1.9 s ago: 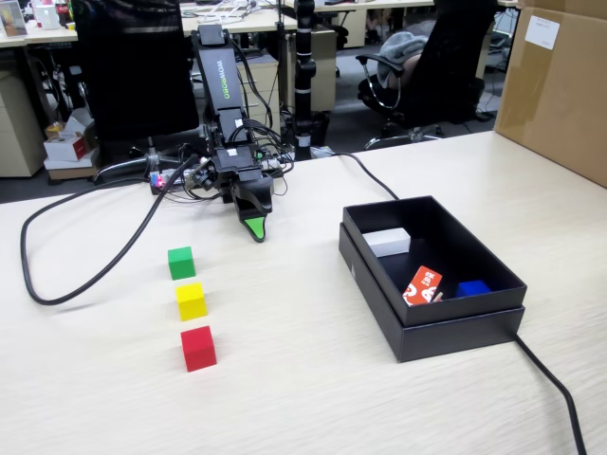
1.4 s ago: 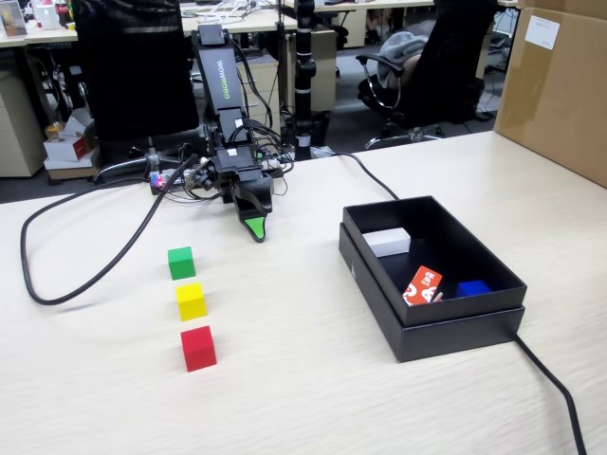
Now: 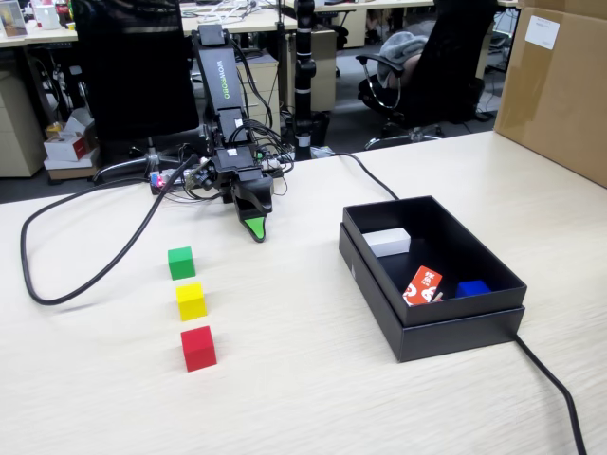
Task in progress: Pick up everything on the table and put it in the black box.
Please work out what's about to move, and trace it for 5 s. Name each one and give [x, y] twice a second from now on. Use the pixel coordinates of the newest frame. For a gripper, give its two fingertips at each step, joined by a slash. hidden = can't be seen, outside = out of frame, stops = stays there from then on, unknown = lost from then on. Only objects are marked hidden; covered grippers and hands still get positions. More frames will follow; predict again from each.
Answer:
green cube: [181, 264] [181, 264] [181, 264] [181, 264] [181, 264] [181, 264] [181, 264] [192, 251] [225, 213] [258, 174] [326, 190]
black robot gripper: [260, 240]/[264, 214] [260, 240]/[264, 214] [259, 240]/[263, 214] [249, 225]/[255, 216] [207, 191]/[205, 192] [181, 219]/[175, 231] [180, 249]/[174, 267] [194, 246]/[192, 266] [225, 211]/[229, 225] [255, 176]/[266, 184] [319, 189]/[336, 199]

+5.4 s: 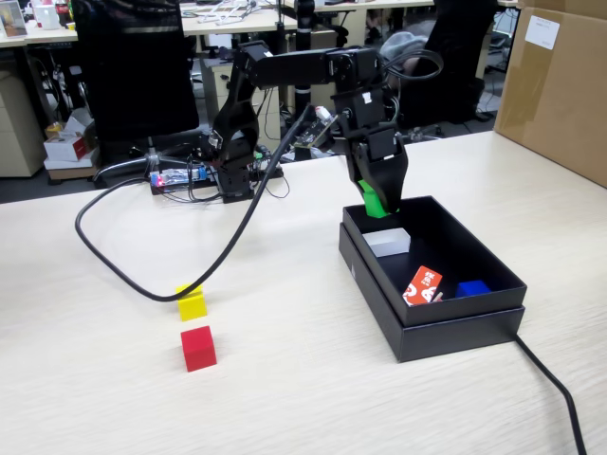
green cube: [380, 202] [395, 268] [399, 272] stops
yellow cube: [192, 301] [192, 301] [194, 300] [194, 300] [194, 300] [194, 300] [194, 298] [259, 214] [336, 201] [380, 214] [381, 233]
black robot gripper: [371, 199]/[393, 210] [362, 224]/[384, 237] [330, 185]/[345, 176] [255, 220]/[259, 219] [203, 271]/[201, 286] [197, 290]/[196, 313] [196, 294]/[195, 314] [257, 214]/[266, 228] [330, 199]/[346, 214] [359, 202]/[376, 214] [323, 201]/[333, 202]

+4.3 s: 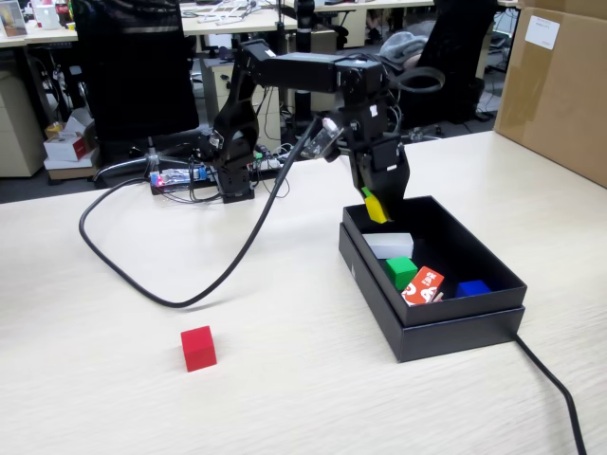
yellow cube: [380, 207] [381, 225] [381, 244] [381, 259] stops
red cube: [198, 349] [198, 349] [198, 349] [198, 349] [198, 349] [198, 349] [198, 349] [198, 346] [201, 327] [233, 274] [351, 192]
black robot gripper: [373, 203]/[393, 219] [338, 202]/[350, 207] [302, 201]/[307, 195] [260, 218]/[257, 209] [199, 296]/[189, 314] [194, 324]/[183, 345] [198, 332]/[191, 358] [198, 332]/[193, 357] [200, 323]/[196, 345] [230, 273]/[230, 292] [343, 190]/[358, 204]

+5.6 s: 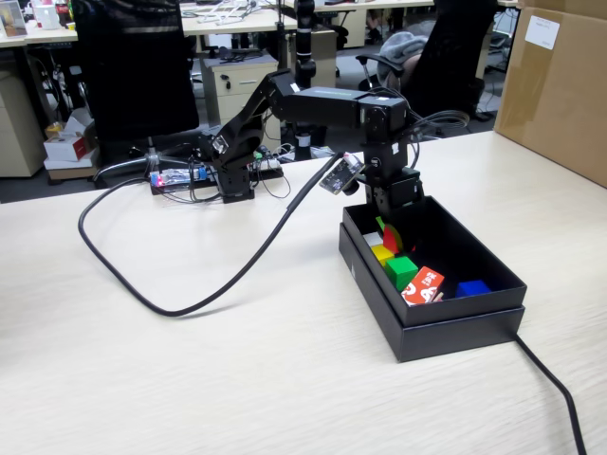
red cube: [398, 240] [399, 247] [400, 254] stops
black robot gripper: [390, 234]/[409, 250] [379, 213]/[398, 218] [367, 191]/[388, 186] [307, 210]/[320, 202] [275, 225]/[284, 212] [260, 233]/[265, 213] [254, 238]/[255, 211] stops

